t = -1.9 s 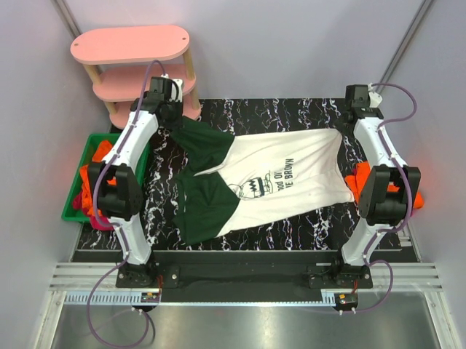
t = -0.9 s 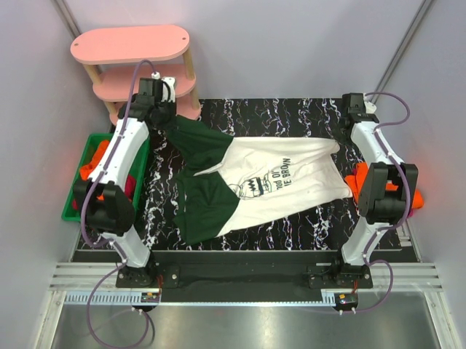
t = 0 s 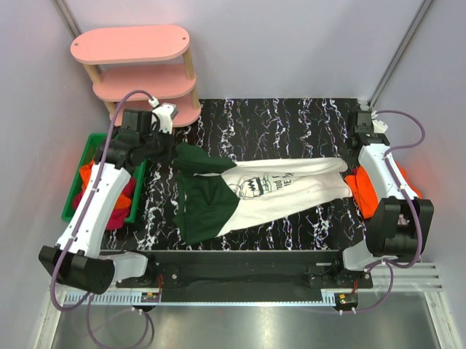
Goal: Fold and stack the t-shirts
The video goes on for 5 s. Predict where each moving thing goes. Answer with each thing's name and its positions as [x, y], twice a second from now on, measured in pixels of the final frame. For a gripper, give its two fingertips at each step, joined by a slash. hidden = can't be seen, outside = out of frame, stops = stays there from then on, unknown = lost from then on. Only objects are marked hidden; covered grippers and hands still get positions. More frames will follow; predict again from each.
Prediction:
white t-shirt with green sleeves: [252, 190] [255, 197] [255, 198] [255, 198] [255, 198] [254, 198] [253, 196] [248, 191] [237, 178] stops
robot's left gripper: [177, 160]/[177, 160] [189, 190]/[189, 190] [192, 206]/[192, 206] [197, 215]/[197, 215] [199, 219]/[199, 219] [199, 190]/[214, 202] [205, 200]/[214, 204] [198, 190]/[207, 193] [184, 175]/[197, 179] [184, 157]/[199, 161] [185, 172]/[199, 175]
robot's right gripper: [347, 159]/[347, 159] [346, 171]/[346, 171] [345, 184]/[345, 184] [343, 189]/[343, 189] [342, 196]/[342, 196] [337, 166]/[346, 172] [328, 175]/[329, 176] [325, 166]/[326, 167] [323, 157]/[325, 158] [314, 137]/[317, 139] [295, 174]/[297, 175]

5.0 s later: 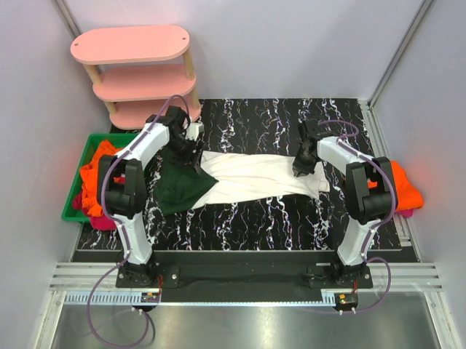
robot's left gripper: [185, 171]/[199, 174] [182, 188]/[195, 191] [178, 186]/[192, 189] [171, 172]/[185, 174] [162, 166]/[176, 167] [162, 172]/[175, 173] [163, 176]/[175, 176] [162, 176]/[174, 176] [161, 178]/[174, 178] [162, 179]/[174, 179] [164, 181]/[174, 181]
robot's right gripper: [295, 174]/[297, 175] [297, 173]/[299, 174] [302, 171]/[304, 173] [291, 162]/[295, 164] [236, 154]/[240, 154] [227, 164]/[231, 164] [192, 173]/[198, 172] [190, 184]/[199, 182] [186, 177]/[196, 176] [190, 180]/[196, 179] [193, 180]/[193, 180]

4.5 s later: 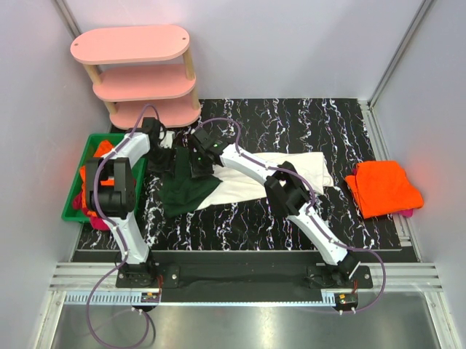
robot's left gripper: [162, 179]/[174, 179] [164, 181]/[174, 182] [167, 181]/[173, 181] [167, 181]/[172, 181] [167, 179]/[176, 179] [177, 167]/[185, 168] [181, 179]/[189, 179] [179, 178]/[186, 178] [174, 163]/[183, 164] [180, 187]/[180, 187] [182, 208]/[182, 208]
robot's right gripper: [191, 180]/[196, 180] [193, 180]/[193, 180] [191, 183]/[191, 183] [204, 206]/[204, 206] [194, 194]/[206, 191] [235, 167]/[238, 167] [244, 174]/[248, 175] [251, 173]/[255, 174] [275, 149]/[283, 151] [291, 145]/[295, 146] [291, 147]/[293, 147]

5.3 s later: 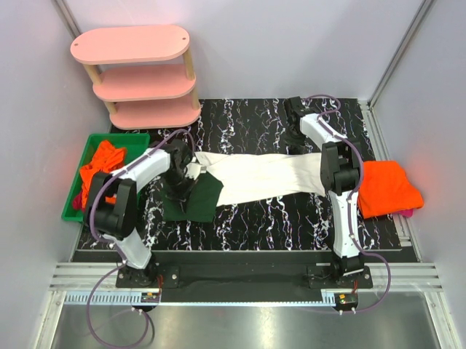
white t-shirt with green sleeves: [238, 181] [242, 180] [247, 177] [252, 177] [251, 182] [243, 189] [240, 187] [238, 187] [238, 187] [238, 186] [241, 183]
robot's left gripper: [185, 214]/[185, 214] [187, 215]/[187, 215] [191, 199]/[191, 199] [199, 171]/[199, 171] [212, 156]/[212, 156] [225, 155]/[225, 155] [227, 149]/[231, 152] [201, 123]/[211, 128] [211, 145]/[214, 146] [214, 153]/[218, 155] [205, 144]/[211, 147]
robot's right gripper: [292, 147]/[293, 148] [295, 156]/[296, 156] [299, 171]/[299, 171] [289, 190]/[290, 190] [274, 210]/[275, 210] [257, 219]/[257, 219] [246, 212]/[248, 212] [250, 138]/[255, 139] [254, 144]/[254, 144] [257, 144]/[258, 144] [266, 141]/[266, 141]

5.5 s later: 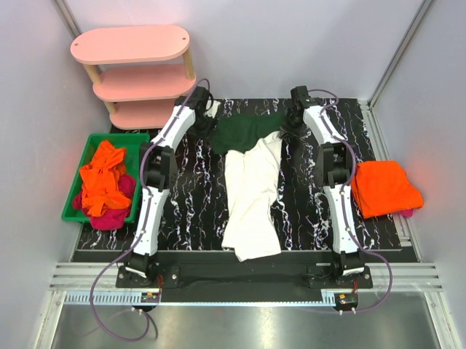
white t-shirt with green sleeves: [251, 178] [257, 174] [257, 174] [257, 174] [257, 171] [256, 165] [256, 163] stops
robot's left gripper: [198, 140]/[209, 144] [198, 137]/[209, 141] [219, 157]/[228, 162] [234, 188]/[242, 194] [239, 202]/[246, 208] [237, 189]/[245, 194] [234, 179]/[241, 182] [220, 189]/[227, 194] [206, 180]/[214, 184] [204, 179]/[212, 182] [175, 153]/[185, 156]
robot's right gripper: [280, 136]/[281, 137] [285, 130]/[289, 132] [269, 136]/[274, 137] [275, 183]/[279, 184] [272, 186]/[275, 187] [275, 177]/[278, 178] [272, 170]/[276, 172] [258, 188]/[263, 188] [253, 203]/[257, 204] [253, 208]/[257, 209] [251, 142]/[257, 142]

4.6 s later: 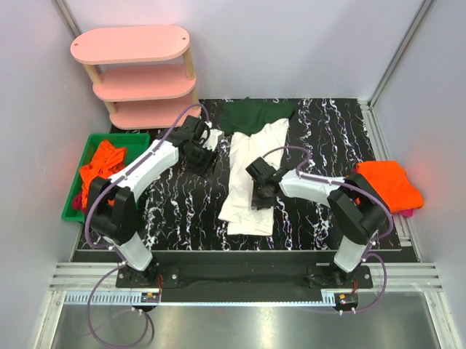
robot's left gripper: [204, 178]/[212, 182] [154, 151]/[167, 152] [151, 175]/[166, 176] [158, 171]/[179, 175] [156, 167]/[178, 171] [153, 167]/[176, 170] [158, 163]/[182, 165] [200, 193]/[224, 191] [206, 217]/[224, 210] [220, 228]/[244, 226] [226, 228]/[250, 228]
robot's right gripper: [253, 207]/[258, 207] [259, 136]/[267, 136] [288, 150]/[306, 150] [302, 144]/[324, 146] [299, 159]/[322, 164] [303, 169]/[330, 174] [296, 174]/[324, 176] [294, 178]/[321, 180] [292, 194]/[295, 194] [278, 217]/[293, 217] [270, 220]/[285, 220]

